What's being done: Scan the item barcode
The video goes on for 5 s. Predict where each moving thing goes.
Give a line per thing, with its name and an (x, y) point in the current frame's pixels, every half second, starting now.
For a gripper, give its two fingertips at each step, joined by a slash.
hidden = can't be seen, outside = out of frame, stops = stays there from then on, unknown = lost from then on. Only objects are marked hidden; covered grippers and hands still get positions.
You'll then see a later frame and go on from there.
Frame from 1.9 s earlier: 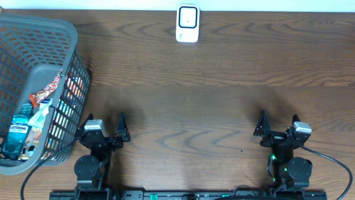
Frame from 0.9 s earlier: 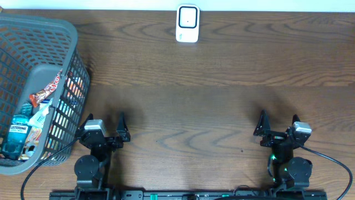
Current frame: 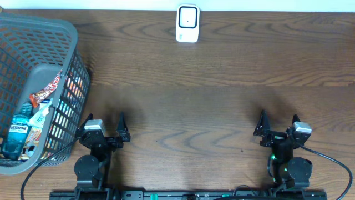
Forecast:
left gripper: (91, 114)/(122, 112) (91, 114)/(122, 112) (88, 114)/(119, 111) (92, 114)/(123, 112) (101, 109)/(132, 112) (98, 88)/(132, 100) (68, 59)/(111, 74) (3, 51)/(38, 51) (8, 71)/(33, 77) (25, 94)/(44, 96) (30, 102)/(45, 104)

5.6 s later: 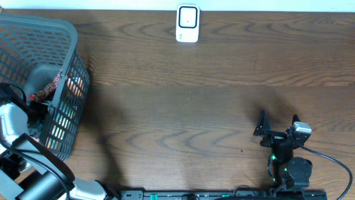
teal wipes packet: hidden (24, 84) (28, 72) (90, 62) (165, 73) (203, 90) (200, 97) stops
pale yellow snack bag: (43, 130) (43, 130) (43, 130) (43, 130) (43, 130) (43, 130) (43, 130) (43, 130) (43, 130) (51, 129) (53, 127)
left gripper: (36, 111)/(45, 113) (23, 98)/(29, 100) (19, 82)/(24, 84) (79, 66)/(83, 70) (156, 70)/(159, 75) (200, 86)/(202, 92) (199, 85)/(203, 100) (158, 48)/(167, 59) (35, 69)/(55, 79) (34, 124)/(47, 129) (41, 122)/(54, 125)

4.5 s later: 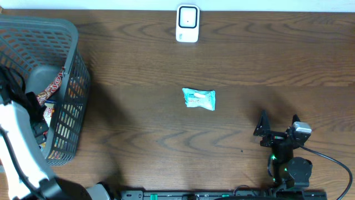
teal wipes packet: (199, 99) (199, 99) (199, 99) (199, 99) (199, 99) (199, 99) (199, 99) (199, 99) (199, 99) (203, 101) (207, 102)
pale yellow snack bag: (51, 129) (53, 127) (53, 127) (45, 121) (31, 90) (83, 81) (134, 72) (153, 77) (163, 85) (171, 91) (174, 91)
left gripper: (34, 128)/(47, 132) (41, 122)/(54, 125) (46, 121)/(53, 124) (39, 113)/(43, 116) (22, 92)/(26, 94) (75, 80)/(79, 84) (129, 68)/(132, 73) (151, 72)/(155, 77) (166, 80)/(169, 85) (178, 81)/(182, 89) (183, 61)/(186, 83)

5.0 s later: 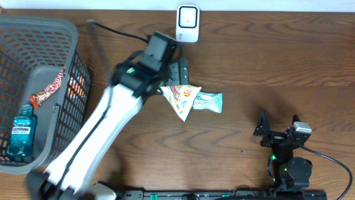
red candy bar: (49, 89) hidden (49, 89) (50, 88) (50, 91) (49, 95) (45, 92) (41, 68) (106, 59) (186, 70) (222, 85)
small orange packet: (76, 87) (76, 87) (76, 87) (76, 87) (75, 94) (73, 103) (72, 110) stops
left gripper: (183, 61)/(186, 83) (47, 42)/(80, 54) (6, 69)/(28, 73) (33, 75)/(47, 86) (41, 81)/(50, 91) (43, 87)/(49, 94) (39, 89)/(43, 92) (28, 71)/(32, 75) (97, 56)/(100, 62) (182, 64)/(183, 70) (221, 80)/(219, 85)

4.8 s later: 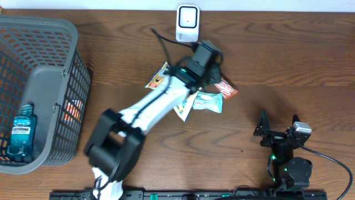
red candy bar: (218, 81) (227, 91) stops
small orange packet: (72, 110) (72, 110) (72, 110) (72, 110) (72, 110) (72, 110) (72, 111) (71, 111) (39, 96) (65, 82) (129, 78)
left gripper: (217, 76)/(215, 81) (227, 86)/(224, 92) (141, 68)/(153, 76) (55, 50)/(82, 60) (19, 71)/(41, 79) (35, 85)/(53, 94) (51, 99)/(64, 111) (59, 104)/(65, 115) (29, 93)/(38, 103) (53, 82)/(66, 92) (118, 76)/(127, 88)

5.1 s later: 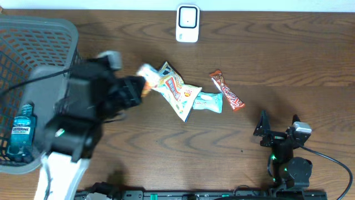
small orange packet: (148, 79) (199, 97) (222, 107) (226, 113) (229, 117) stops
left gripper: (138, 76)/(144, 89) (193, 91)/(196, 105) (220, 100)/(221, 115) (227, 106)/(227, 121) (230, 105)/(228, 125) (204, 89)/(207, 110) (141, 68)/(162, 80) (88, 52)/(125, 57) (74, 51)/(113, 54) (33, 70)/(66, 75) (21, 81)/(45, 86)

